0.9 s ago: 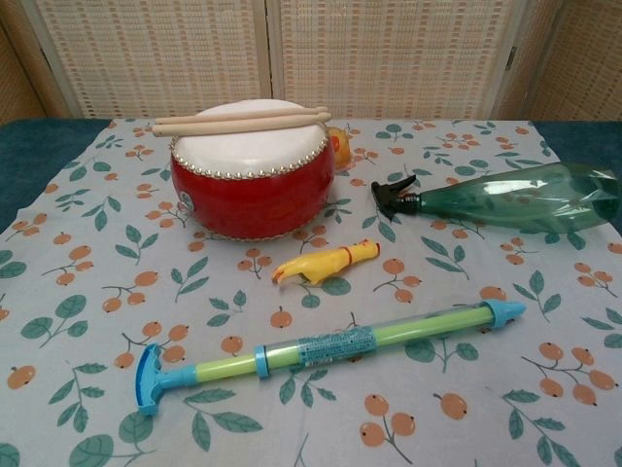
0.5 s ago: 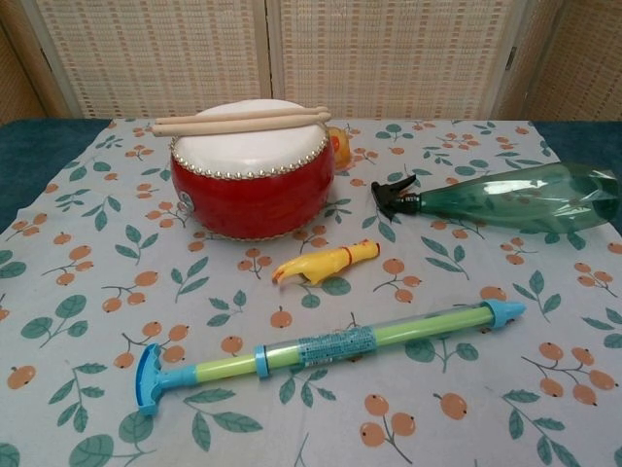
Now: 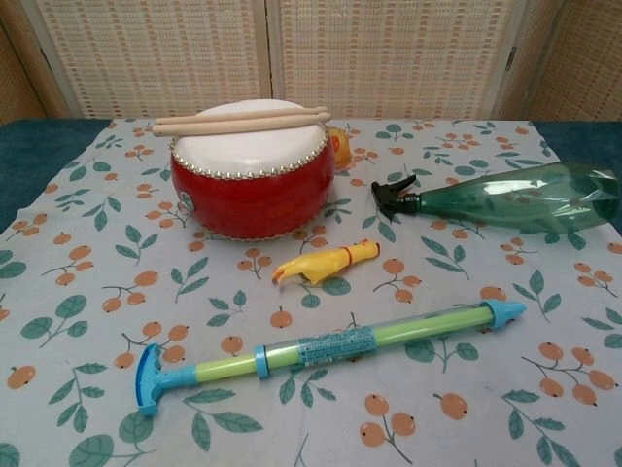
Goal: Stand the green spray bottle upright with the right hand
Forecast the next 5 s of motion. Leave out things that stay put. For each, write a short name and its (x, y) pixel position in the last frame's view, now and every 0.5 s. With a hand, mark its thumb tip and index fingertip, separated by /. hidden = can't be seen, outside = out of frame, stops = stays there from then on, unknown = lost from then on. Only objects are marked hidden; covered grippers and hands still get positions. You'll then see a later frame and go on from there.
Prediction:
green spray bottle: (515, 198) (515, 198) (515, 198) (515, 198) (515, 198) (515, 198) (515, 198) (515, 198) (515, 203) (514, 201) (519, 165)
right robot hand: outside outside (570, 138)/(575, 42) (539, 161)/(532, 64) (486, 187)/(470, 99) (462, 207)/(438, 129) (451, 214)/(430, 151) (445, 218)/(437, 174) (439, 217)/(444, 185) (436, 203)/(445, 171) (446, 159)/(460, 125)

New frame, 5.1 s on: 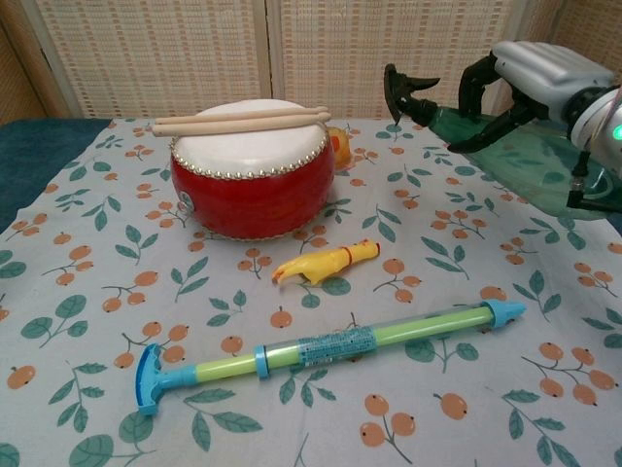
green spray bottle: (520, 157) (532, 86) (490, 102) (467, 116) (463, 138) (459, 145) (462, 150) (469, 154) (480, 151) (490, 152) (499, 154)
right robot hand: (449, 149)/(465, 115) (485, 50)/(507, 0) (483, 42)/(512, 2) (460, 65)/(491, 28) (452, 90)/(482, 58) (444, 97)/(473, 64) (450, 105)/(479, 70) (463, 114)/(494, 69) (464, 132)/(503, 55) (467, 145)/(502, 46) (506, 149)/(544, 54)

